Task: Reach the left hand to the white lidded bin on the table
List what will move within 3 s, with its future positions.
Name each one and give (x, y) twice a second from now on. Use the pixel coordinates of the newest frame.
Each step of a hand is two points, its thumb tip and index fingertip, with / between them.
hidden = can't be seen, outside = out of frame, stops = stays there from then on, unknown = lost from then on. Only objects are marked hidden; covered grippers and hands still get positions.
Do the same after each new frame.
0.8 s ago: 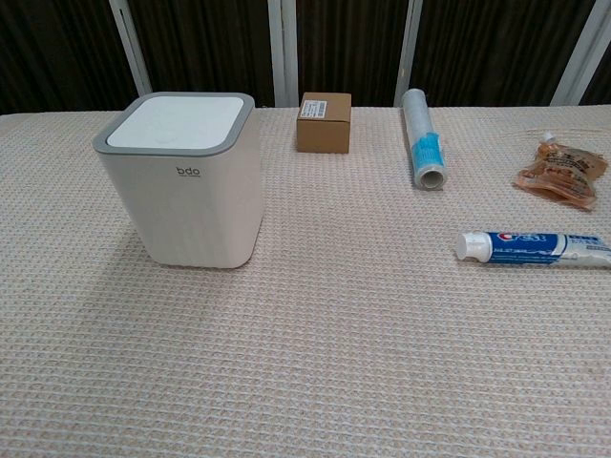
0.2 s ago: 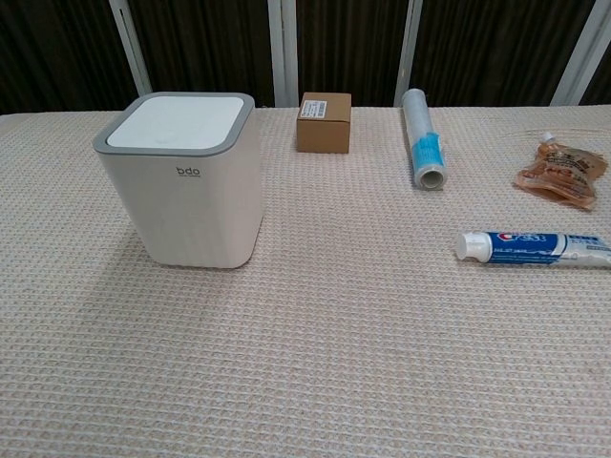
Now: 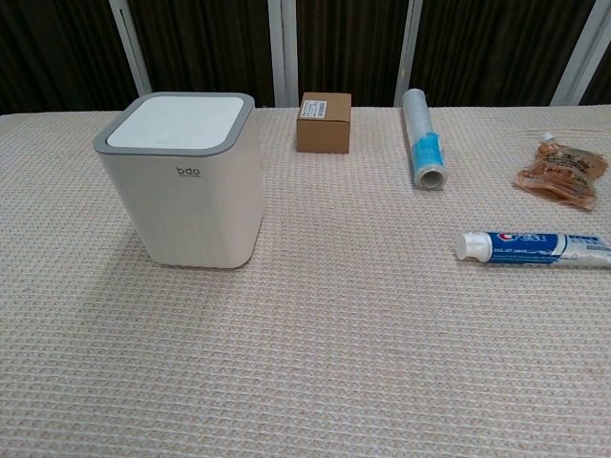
left robot hand: outside outside outside (51, 113)/(108, 94) (90, 146)/(142, 129) (95, 158)/(146, 140) (91, 163)/(141, 139)

